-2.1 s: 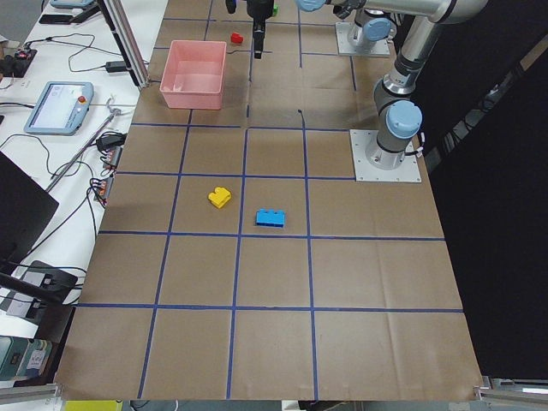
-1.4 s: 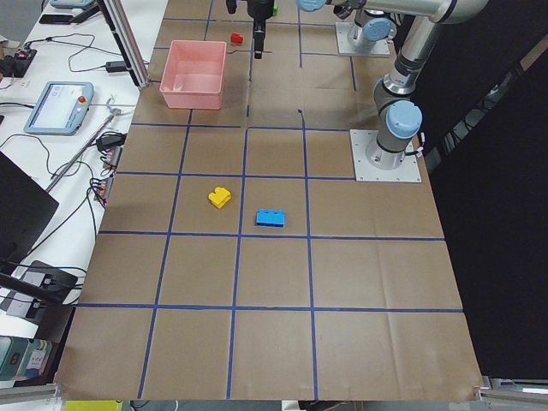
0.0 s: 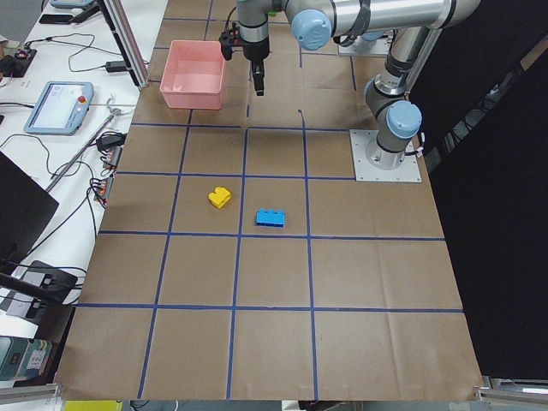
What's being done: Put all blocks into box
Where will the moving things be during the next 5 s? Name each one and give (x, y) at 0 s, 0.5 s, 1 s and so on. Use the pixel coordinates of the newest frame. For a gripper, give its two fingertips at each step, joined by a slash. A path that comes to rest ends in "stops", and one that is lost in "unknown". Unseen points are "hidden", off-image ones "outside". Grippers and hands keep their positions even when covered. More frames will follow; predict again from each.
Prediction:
blue block: (271, 218) (271, 218) (271, 218) (271, 218) (271, 218) (268, 216) (263, 211) (258, 206) (246, 184) (221, 135) (210, 112)
robot's left gripper: (260, 96)/(259, 76) (251, 149)/(253, 127) (244, 191)/(249, 169) (252, 213)/(259, 192) (266, 225)/(271, 203) (270, 228)/(273, 210) (270, 221)/(271, 216) (263, 215)/(263, 211) (251, 185)/(251, 181) (226, 135)/(226, 132) (202, 94)/(203, 91)
robot's right gripper: outside outside outside outside (268, 2)/outside (270, 12)/(274, 3) (272, 16)/(276, 7) (272, 15)/(275, 9) (266, 3)/outside outside outside

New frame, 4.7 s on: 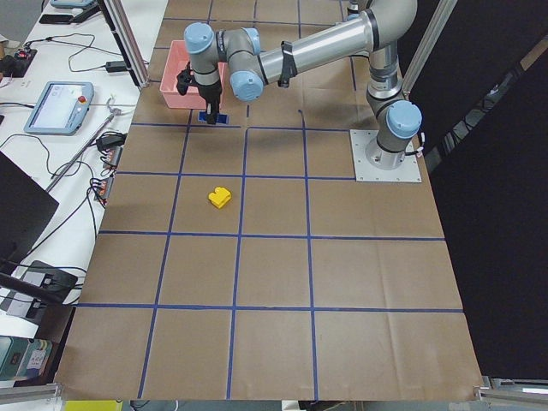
blue block: (213, 118) (208, 109) (203, 100) (198, 91) hidden hidden hidden (197, 90) stops
robot's left gripper: (217, 121)/(218, 118) (197, 83)/(198, 80) (193, 73)/(194, 70) (197, 78)/(201, 65) (198, 101)/(200, 84) (215, 155)/(210, 136) (220, 190)/(213, 171) (212, 208)/(204, 189) (214, 207)/(206, 189) (221, 207)/(213, 190) (224, 206)/(218, 192)
robot's right gripper: outside outside outside outside outside (217, 8)/(219, 1) (203, 44)/(206, 37) (203, 62)/(207, 52) (204, 50)/(209, 38) (210, 22)/(213, 10) (212, 6)/outside

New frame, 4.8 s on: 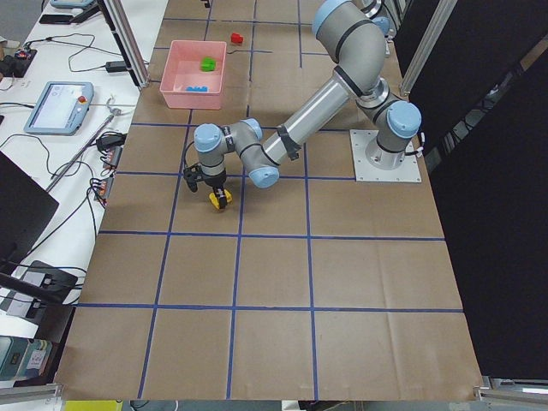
yellow block: (220, 199) (220, 199) (217, 192) (209, 162) (201, 133) (193, 100) (194, 84) (204, 89) (211, 92) stops
robot's left gripper: (223, 206)/(217, 191) (225, 206)/(220, 192) (225, 205)/(221, 193) (223, 196)/(219, 184) (214, 153)/(208, 142) (199, 104)/(189, 94) (198, 83)/(187, 73) (205, 78)/(193, 67) (212, 76)/(199, 61) (234, 74)/(224, 59) (247, 59)/(244, 41)
robot's right gripper: (210, 11)/outside (221, 6)/outside (228, 23)/(232, 12) (234, 38)/(238, 26) (236, 45)/(240, 34) (236, 46)/(240, 37) (236, 42)/(237, 38) (227, 27)/(229, 22) (221, 4)/(223, 0) (217, 4)/outside (207, 25)/(209, 21)

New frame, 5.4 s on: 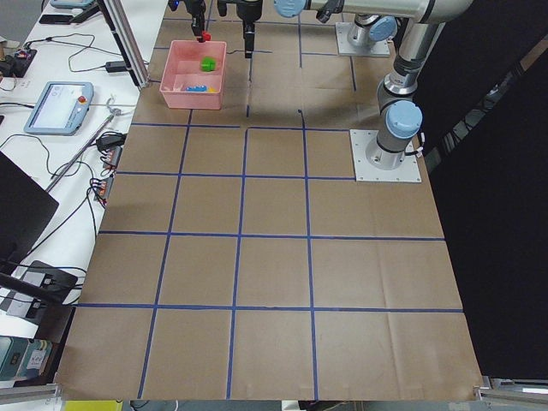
red block: (205, 37) (206, 39) (207, 42) (208, 47) (209, 52) (210, 54) (211, 54) (211, 54) (211, 60) (211, 66) (211, 73)
robot's right gripper: (204, 44)/(206, 39) (205, 52)/(208, 40) (206, 59)/(208, 48) (204, 67)/(202, 56) (206, 68)/(206, 57) (209, 69)/(213, 56) (208, 67)/(213, 55) (209, 68)/(214, 55) (210, 68)/(216, 56) (208, 67)/(216, 55) (205, 58)/(213, 46)

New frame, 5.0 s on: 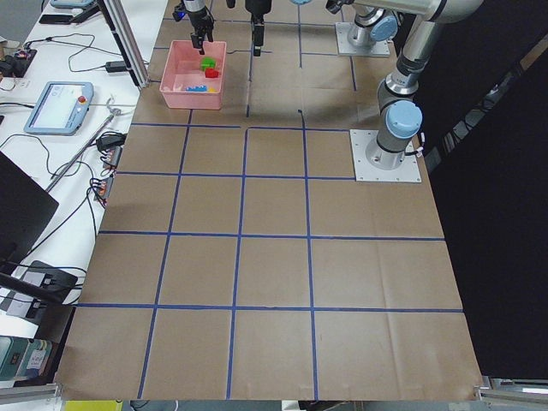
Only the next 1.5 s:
robot's right gripper: (205, 57)/(213, 46) (216, 18)/(220, 7) outside outside

